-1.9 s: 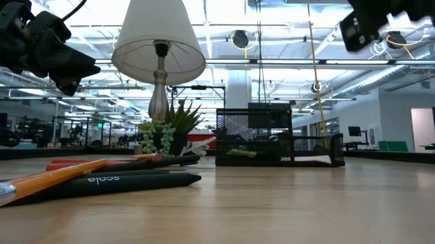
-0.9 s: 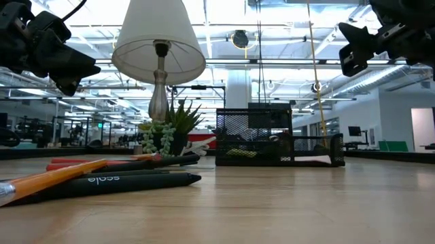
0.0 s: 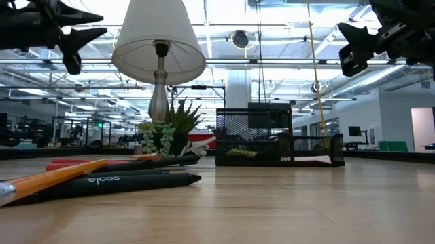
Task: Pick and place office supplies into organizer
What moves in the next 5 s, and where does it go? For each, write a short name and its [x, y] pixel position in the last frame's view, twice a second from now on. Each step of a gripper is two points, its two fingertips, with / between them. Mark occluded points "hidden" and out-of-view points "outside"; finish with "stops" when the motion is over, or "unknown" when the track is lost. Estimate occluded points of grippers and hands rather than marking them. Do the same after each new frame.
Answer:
orange pencil: [136, 158] [136, 158] [136, 158] [136, 158] [136, 158] [136, 158] [136, 158] [136, 158] [130, 158] [126, 158] [141, 147]
robot's left gripper: [108, 29]/[104, 19] [125, 54]/[120, 45] [180, 58]/[176, 55] [180, 102]/[171, 104] [173, 106]/[161, 107] [165, 126]/[138, 129] [166, 144]/[144, 147] [170, 155]/[151, 159] [168, 170]/[153, 173] [178, 165]/[169, 167] [203, 145]/[201, 145]

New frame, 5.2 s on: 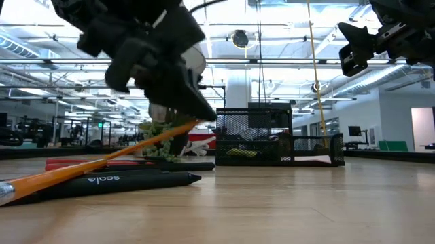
orange pencil: [151, 140] [198, 62] [217, 73] [236, 83] [257, 108] [261, 115] stops
robot's left gripper: [217, 117]/[216, 117] [240, 14]/[240, 14] outside [247, 26]/[247, 25] [251, 53]/[252, 49] [227, 66]/[221, 53] [180, 72]/[167, 57] [167, 54]/[135, 57] outside [68, 33]/outside [2, 82]/outside

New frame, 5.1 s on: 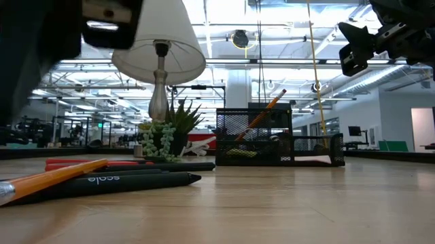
orange pencil: [48, 180] [47, 181] [46, 183] [93, 135] [151, 74] [211, 32] [228, 30] [219, 39] [224, 59] [233, 96] [256, 112]
robot's left gripper: [4, 112]/outside [81, 132]/outside [100, 199]/outside [72, 208]/[31, 218] [199, 84]/[188, 83] outside outside outside [233, 12]/[231, 11] [242, 43]/[240, 42] [248, 43]/[236, 33]

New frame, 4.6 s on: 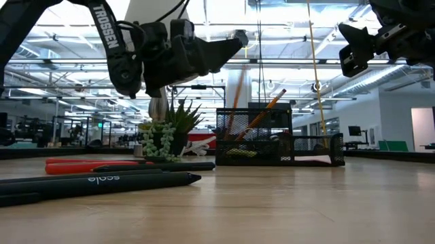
orange pencil: [235, 103] [262, 115] stops
robot's left gripper: [243, 44]/[240, 42] [253, 56]/[241, 43] [232, 64]/[234, 42] [196, 93]/[202, 74] [183, 137]/[185, 133] [200, 127]/[202, 128] [203, 147]/[207, 152] [205, 153]/[210, 159] [202, 168]/[206, 176] [202, 172]/[204, 176] [203, 173]/[204, 175]

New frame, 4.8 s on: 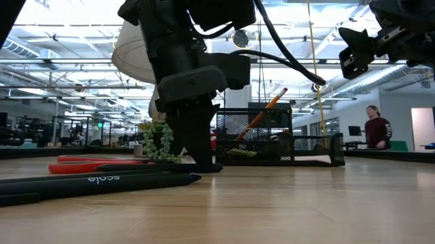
black pen: [159, 168] [163, 158] [167, 149] [171, 139] [207, 81] [233, 31] [222, 24] [220, 32] [223, 41] [243, 66] [243, 75]
robot's left gripper: [203, 173]/[204, 175] [206, 172]/[207, 173] [209, 168]/[210, 169] [216, 135]/[217, 136] [247, 64]/[249, 62] [262, 15]/[264, 12] outside outside [226, 14]/[225, 12] [247, 42]/[246, 40] [249, 52]/[249, 50]

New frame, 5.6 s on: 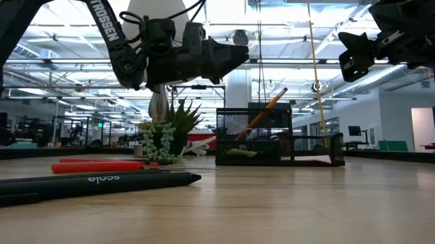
robot's left gripper: [250, 56]/[248, 50] [247, 60]/[239, 53] [238, 90]/[232, 80] [149, 127]/[144, 124] [160, 137]/[159, 136] [163, 155]/[163, 156] [168, 166]/[169, 168] [160, 173]/[160, 176] [151, 178]/[150, 181] [150, 179]/[150, 181] [156, 171]/[156, 172]

